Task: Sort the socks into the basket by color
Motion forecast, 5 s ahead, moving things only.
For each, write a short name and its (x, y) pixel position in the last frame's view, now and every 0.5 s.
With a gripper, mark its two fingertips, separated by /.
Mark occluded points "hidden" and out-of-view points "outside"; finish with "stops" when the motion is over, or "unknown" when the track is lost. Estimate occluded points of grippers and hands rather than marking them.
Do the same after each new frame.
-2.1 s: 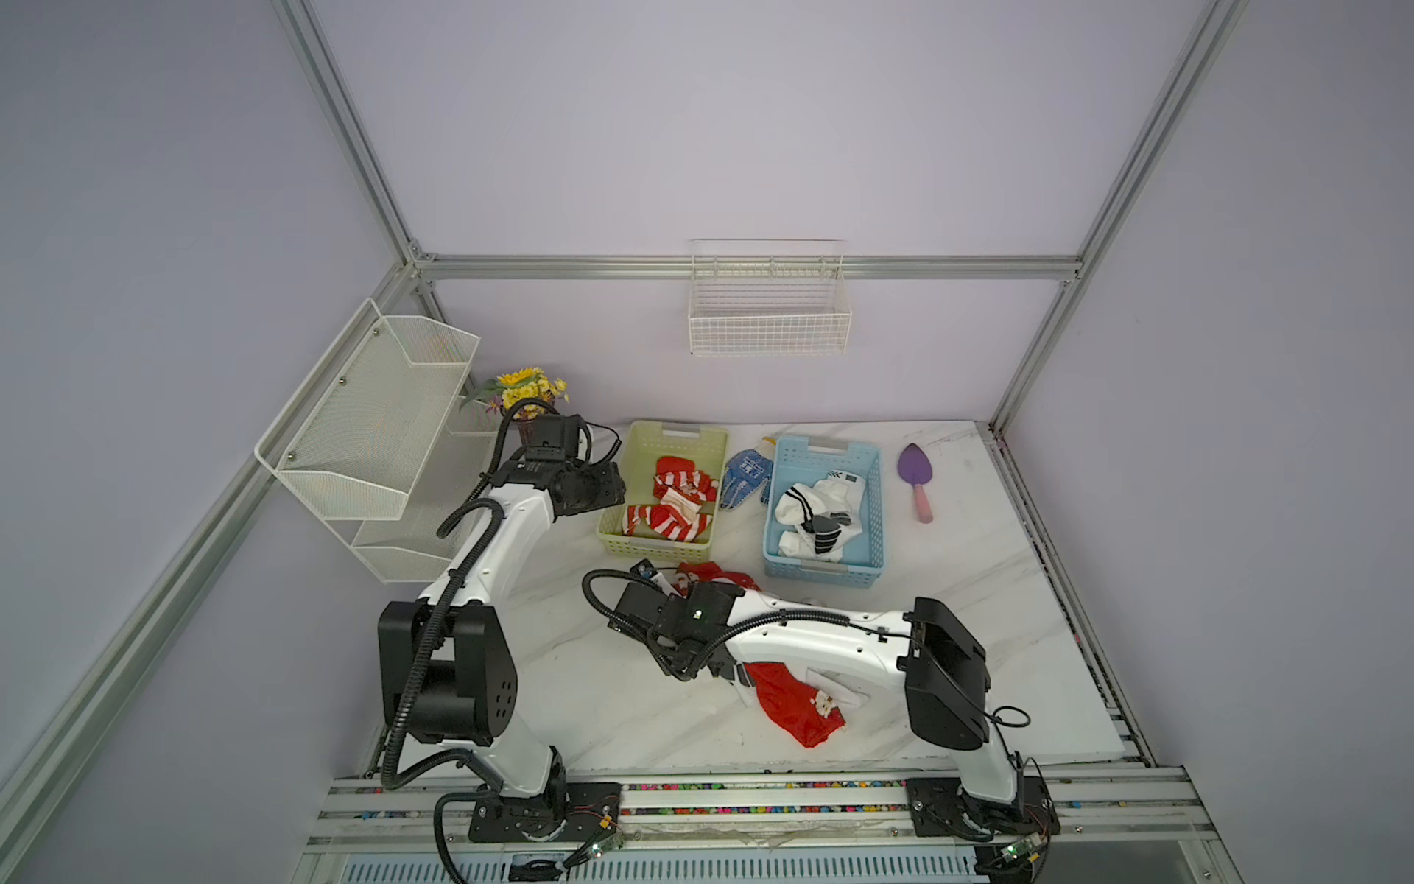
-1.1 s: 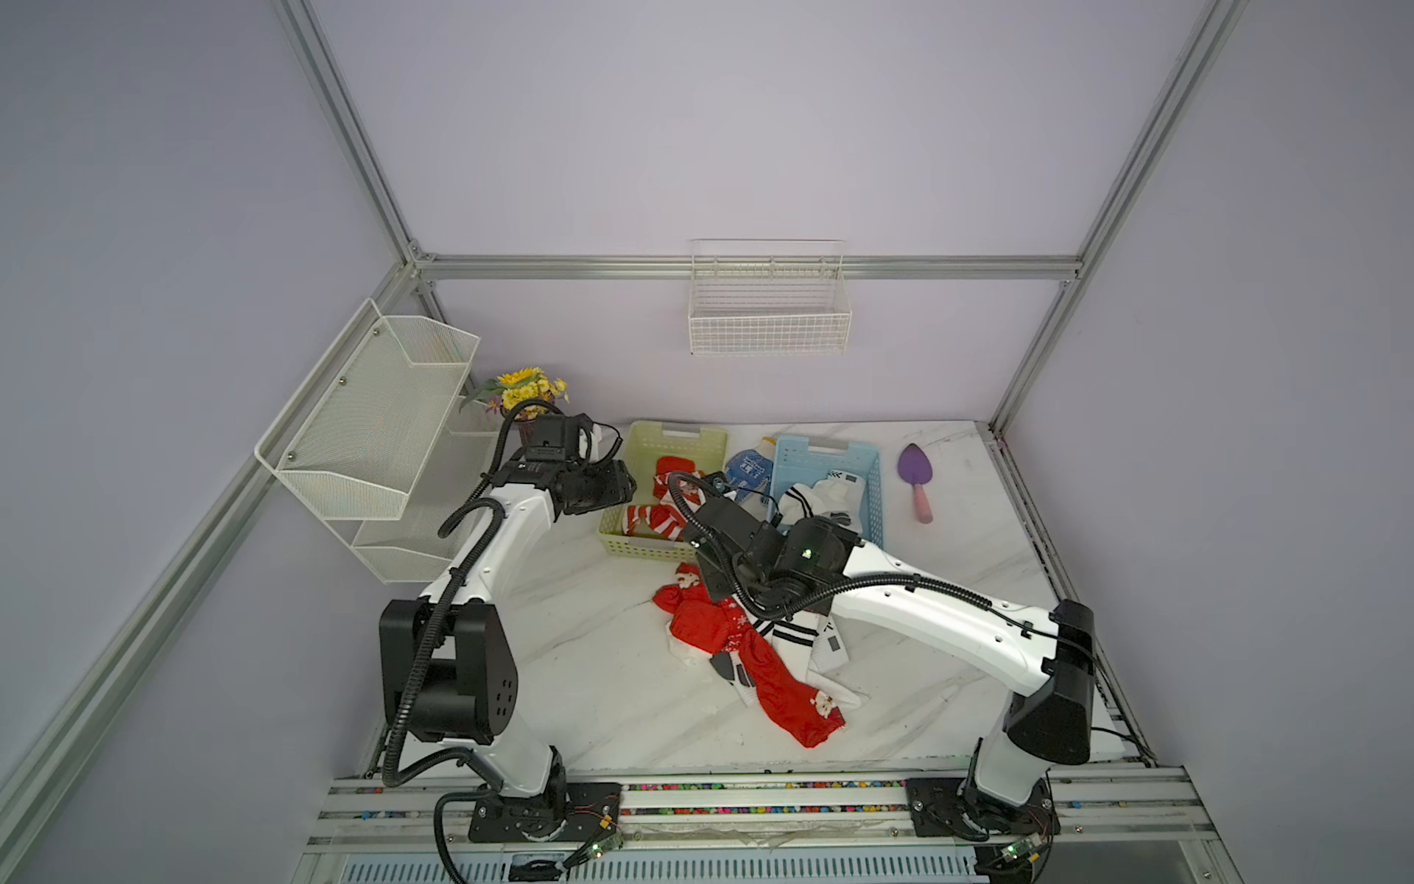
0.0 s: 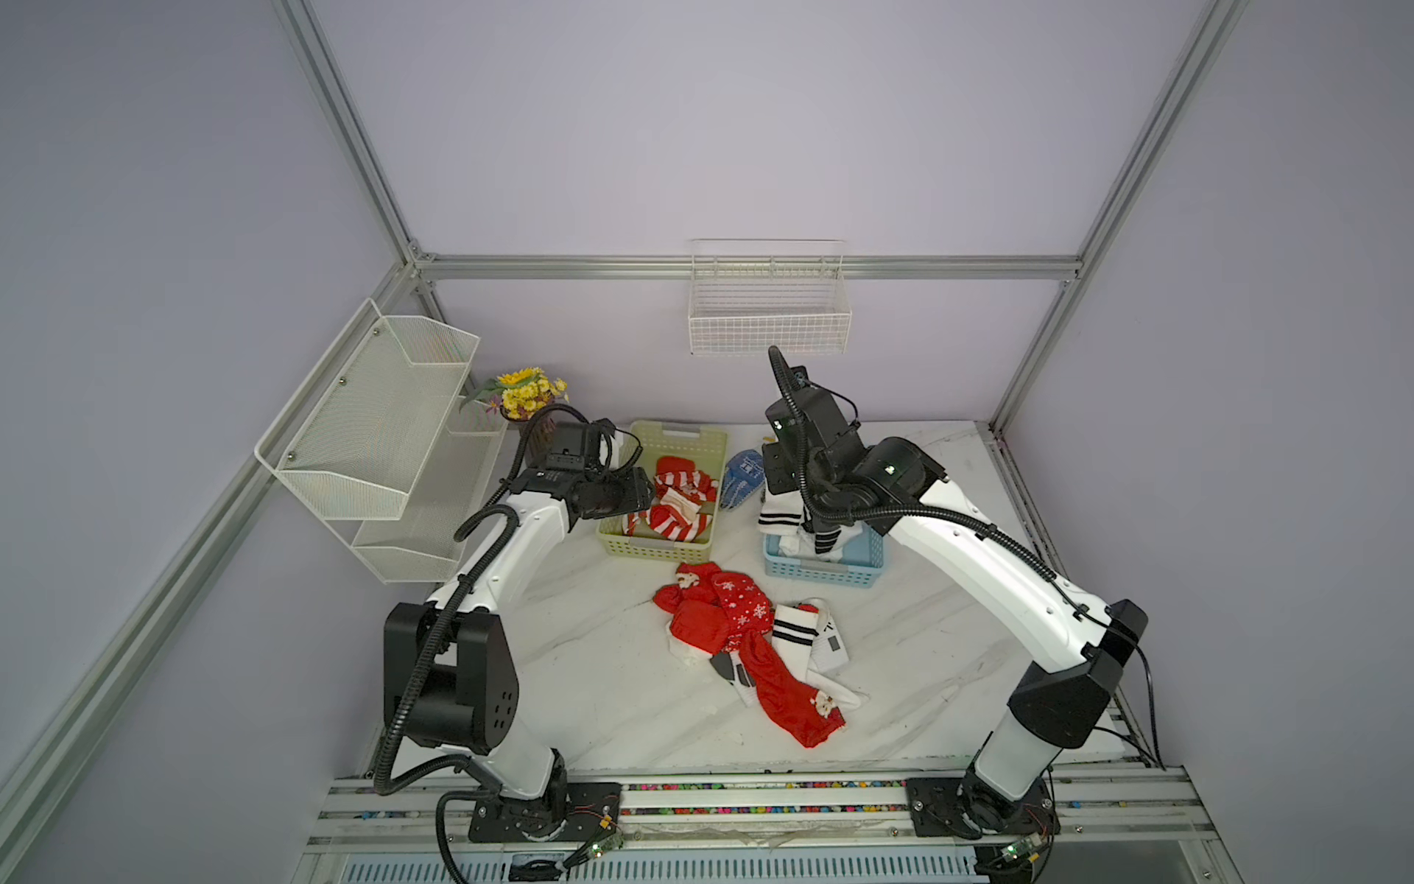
robot's left gripper: (628, 497)/(655, 491) (636, 495)/(664, 490) (636, 494)/(665, 490) (635, 494)/(664, 490) (635, 494)/(664, 490) (637, 494)/(666, 491) (638, 495)/(667, 491) (638, 495)/(669, 491) (638, 495)/(674, 492) (645, 497)/(682, 494) (680, 524)/(720, 526)
robot's right gripper: (784, 448)/(788, 447) (802, 454)/(806, 453) (809, 460)/(812, 460) (821, 462)/(824, 461) (812, 481)/(814, 481) (809, 508)/(812, 508) (812, 516)/(815, 516) (812, 528)/(816, 528) (812, 515)/(826, 517) (825, 508)/(842, 510) (831, 515)/(848, 517)

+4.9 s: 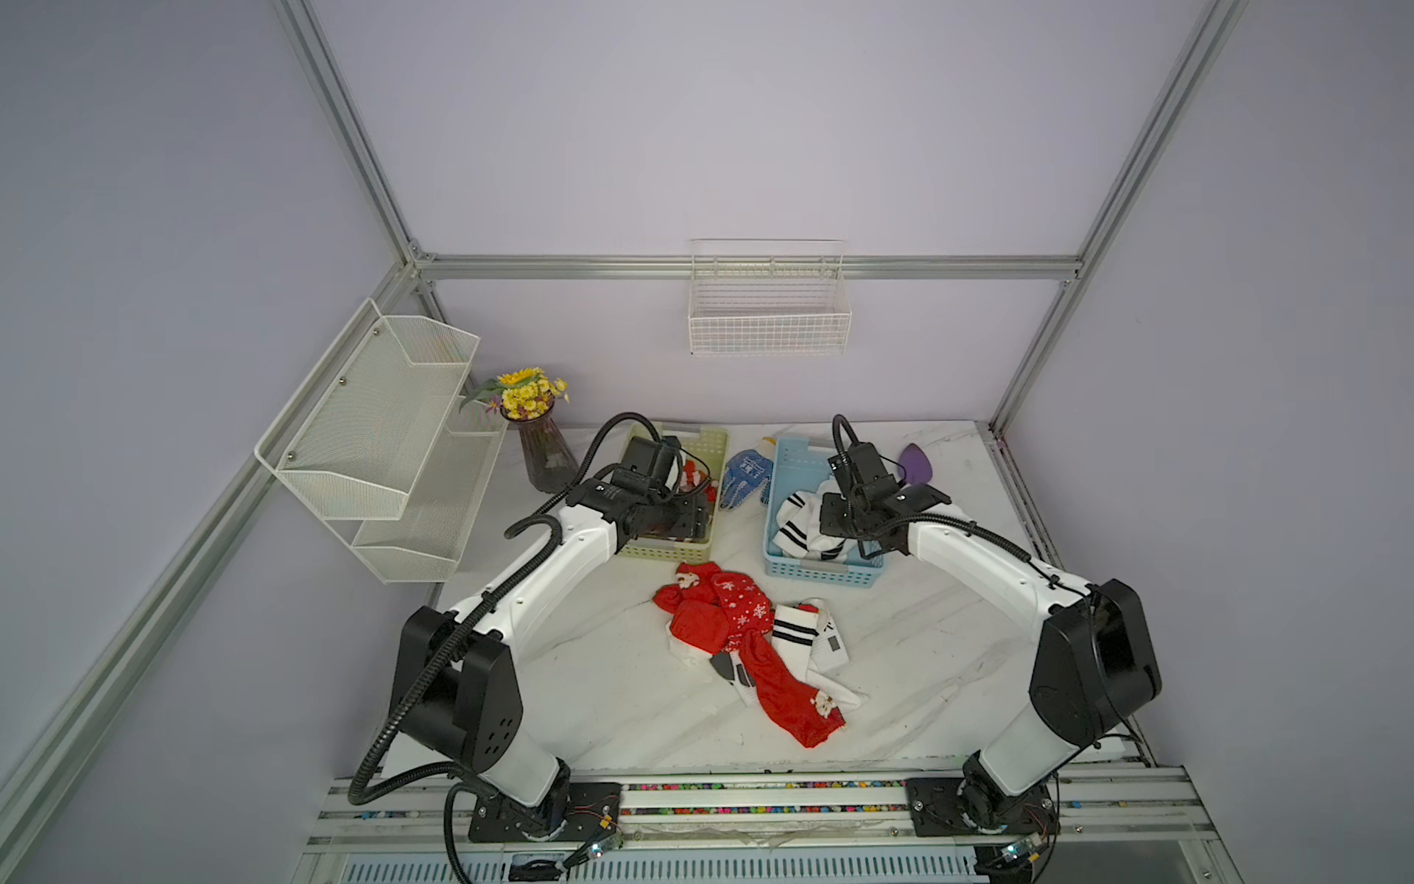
robot's left gripper: (669, 516)/(709, 518) (693, 566)/(735, 570) (698, 591)/(736, 592) (706, 593)/(740, 593) (712, 593)/(743, 591) (719, 590)/(745, 588) (728, 590)/(740, 589) (731, 590)/(737, 590) (736, 584)/(737, 584) (738, 576)/(739, 576) (743, 571)/(744, 571)

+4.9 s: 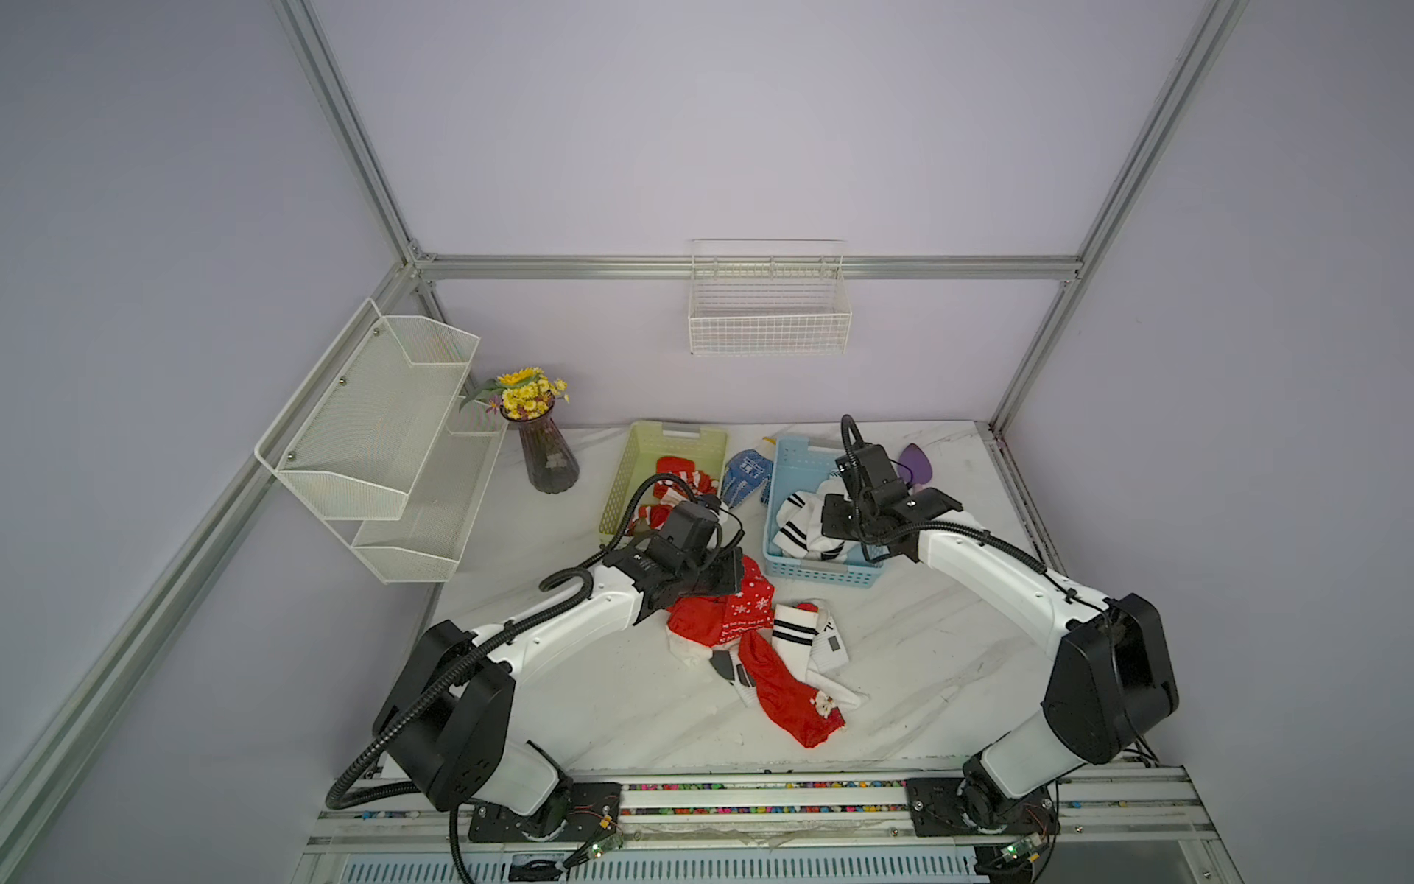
red snowflake sock: (738, 594) (738, 587) (738, 578) (734, 545) (712, 503) (700, 490) (697, 495) (691, 496) (679, 493) (672, 495) (668, 497)
robot's left gripper: (742, 572)/(743, 572) (747, 559)/(748, 559) (748, 552)/(749, 552) (746, 515)/(747, 515) (715, 458)/(716, 458) (703, 452)/(704, 452) (699, 456)/(700, 456) (689, 458)/(690, 459) (670, 454)/(671, 454) (653, 445)/(654, 445) (639, 443)/(653, 447)

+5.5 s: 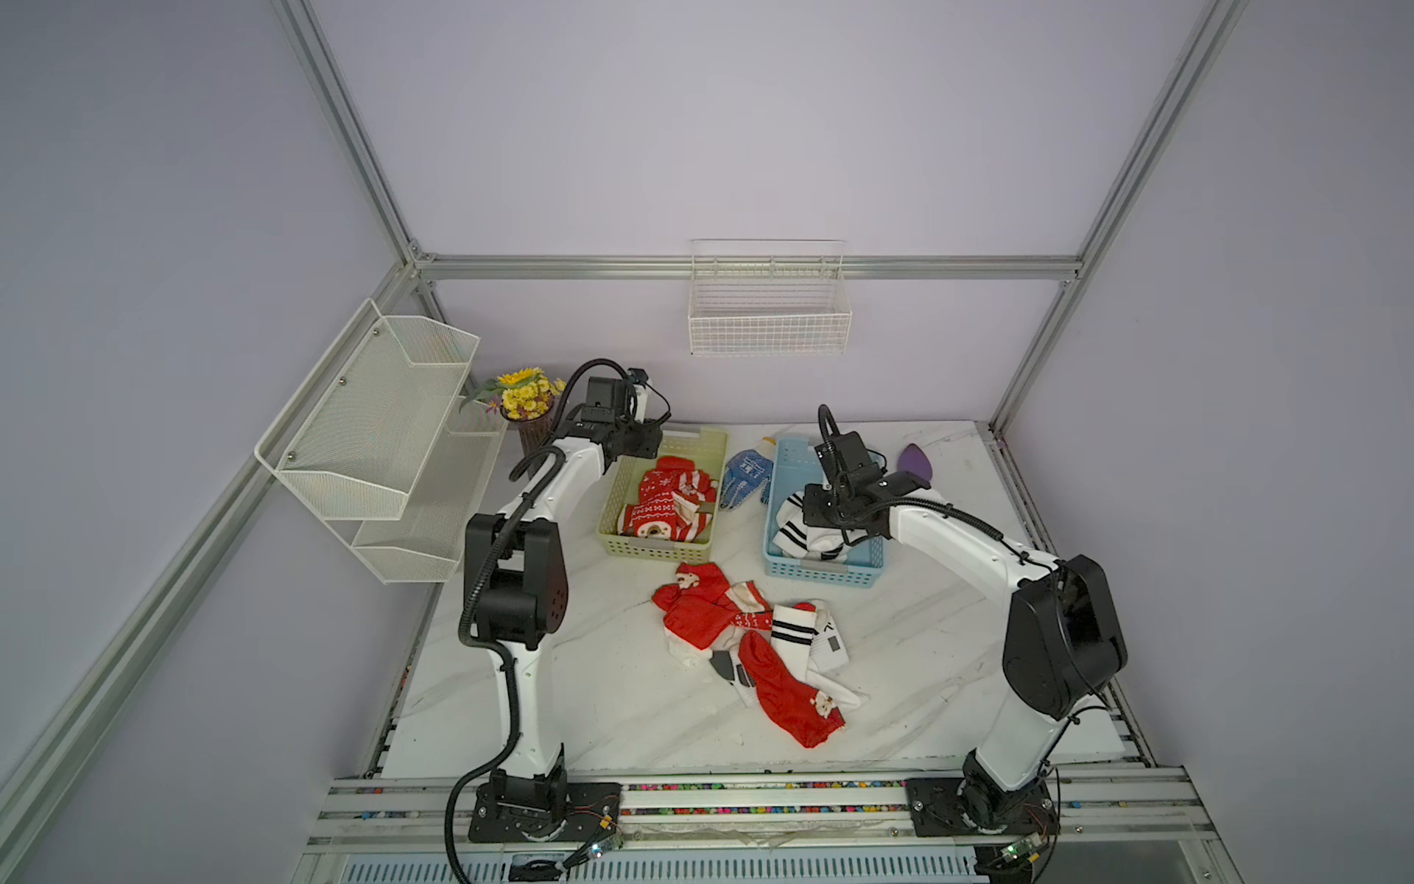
white sock with black stripes: (809, 656) (809, 656) (809, 656) (809, 656) (809, 656) (809, 656) (806, 655) (801, 648) (792, 634) (781, 610) (784, 576)
robot's left gripper: (643, 432)/(663, 435) (671, 455)/(694, 458) (696, 480)/(720, 484) (704, 490)/(728, 495) stops
robot's right gripper: (808, 508)/(824, 510) (820, 527)/(837, 529) (809, 590)/(827, 592) (806, 641)/(826, 645) (795, 648)/(811, 651) (794, 654)/(808, 657) (794, 661)/(805, 664) (789, 652)/(791, 652) (776, 623)/(778, 623) (773, 603)/(774, 603) (771, 564)/(773, 564)

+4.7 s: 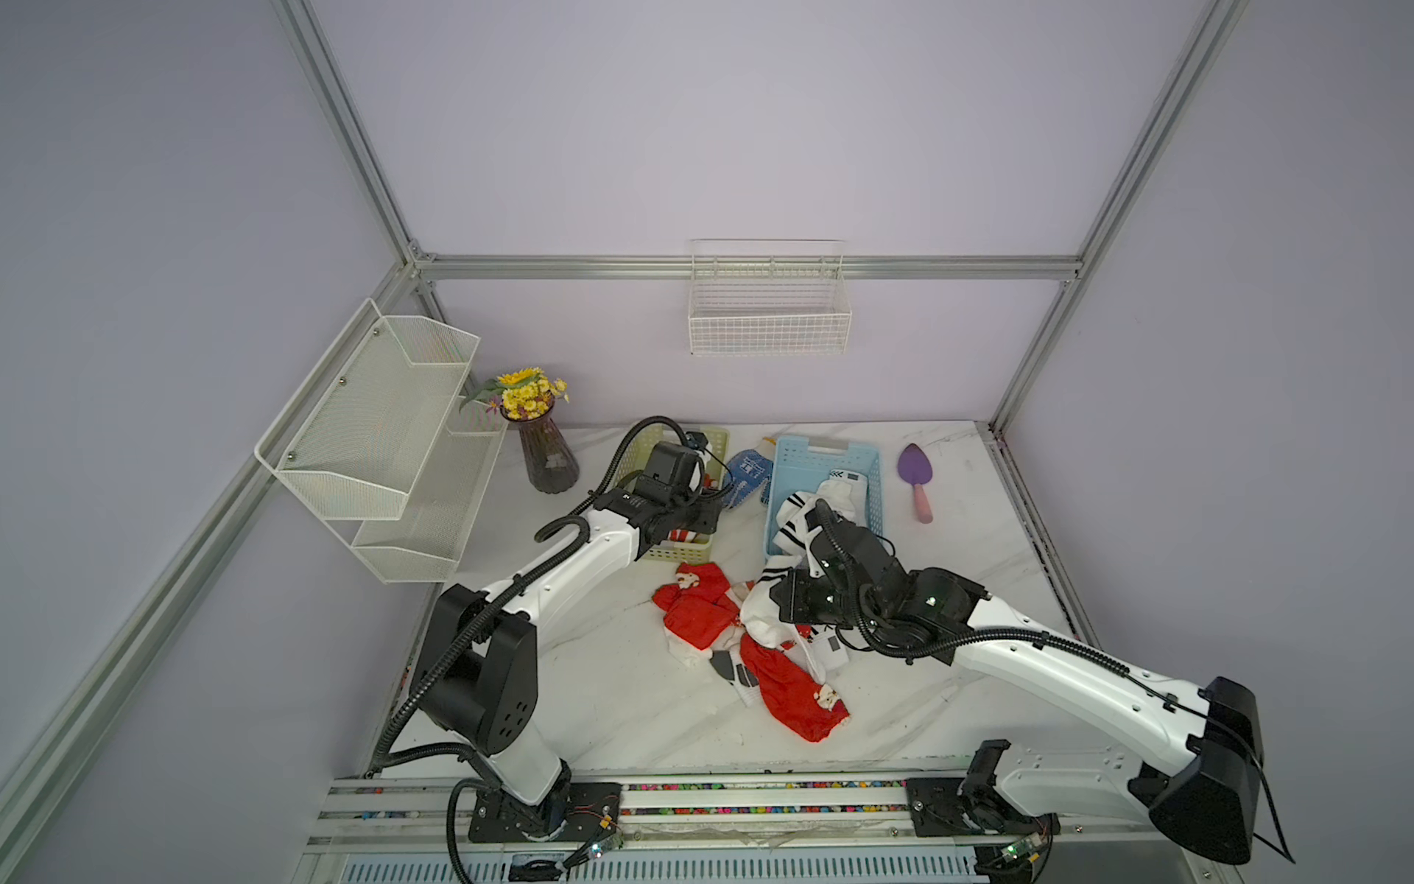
white sock with black stripes: (775, 599) (790, 561) (804, 523) (815, 515) (819, 515) (823, 511) (826, 516) stops
robot's right gripper: (771, 594)/(773, 594) (777, 544)/(778, 544) (806, 482)/(807, 482) (817, 474)/(818, 474) (818, 474)/(819, 474) (831, 471)/(832, 472) (839, 480)/(840, 481) (839, 481)/(842, 482) (840, 479)/(852, 483) (830, 482)/(838, 484) (804, 523)/(811, 525)

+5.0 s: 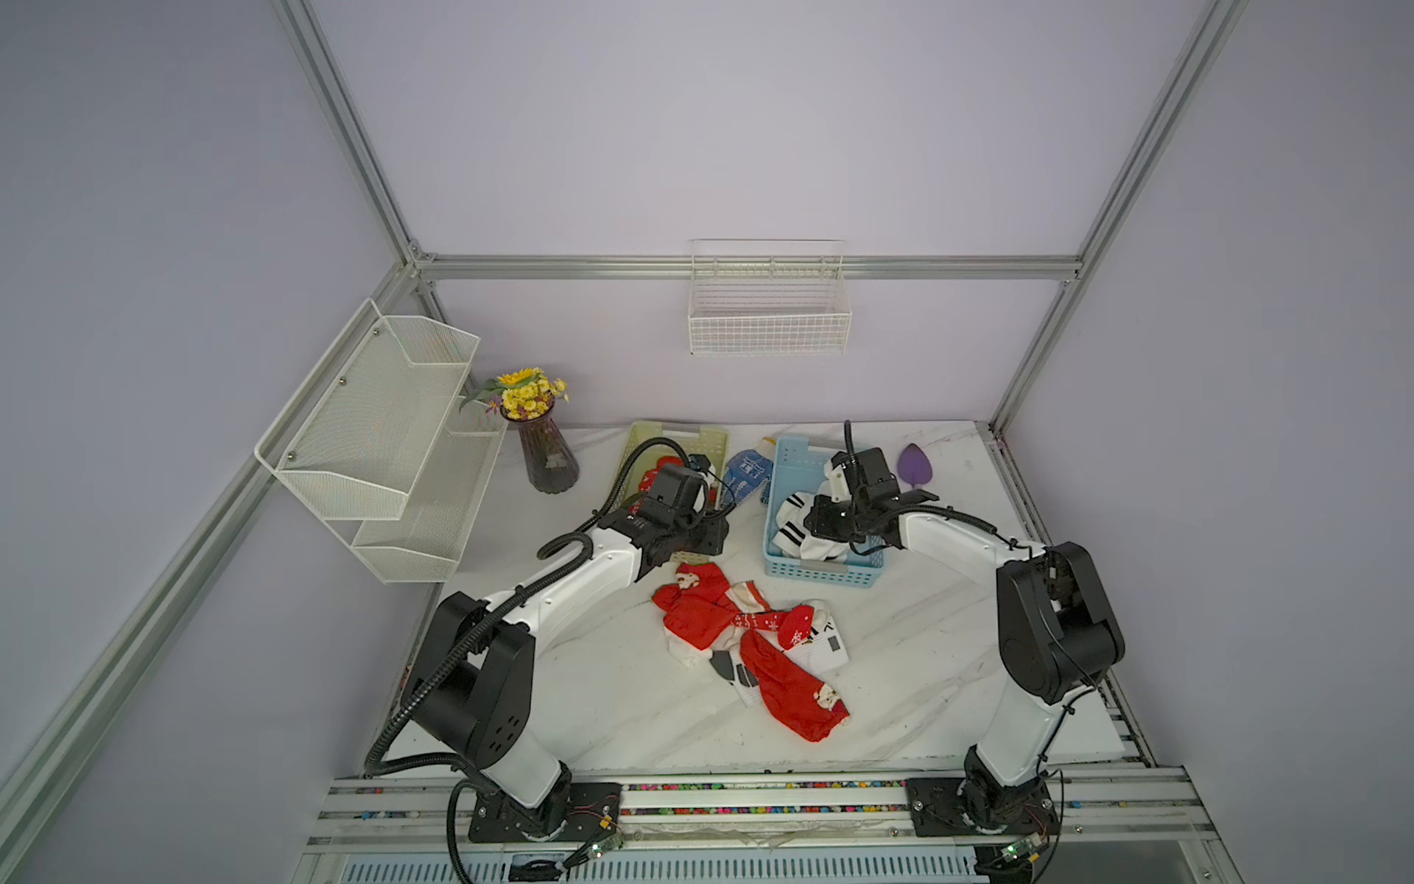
robot's left gripper: (705, 526)/(729, 529) (706, 540)/(731, 543) (716, 572)/(750, 579) (730, 631)/(768, 647) (726, 646)/(763, 661) (736, 643)/(768, 656) (742, 647)/(768, 657) (749, 650)/(764, 655) (755, 652)/(761, 654) (766, 641)/(767, 642) (777, 618)/(778, 618)
robot's right gripper: (804, 523)/(811, 525) (803, 527)/(810, 529) (812, 494)/(820, 496) (824, 498)/(833, 499) stops

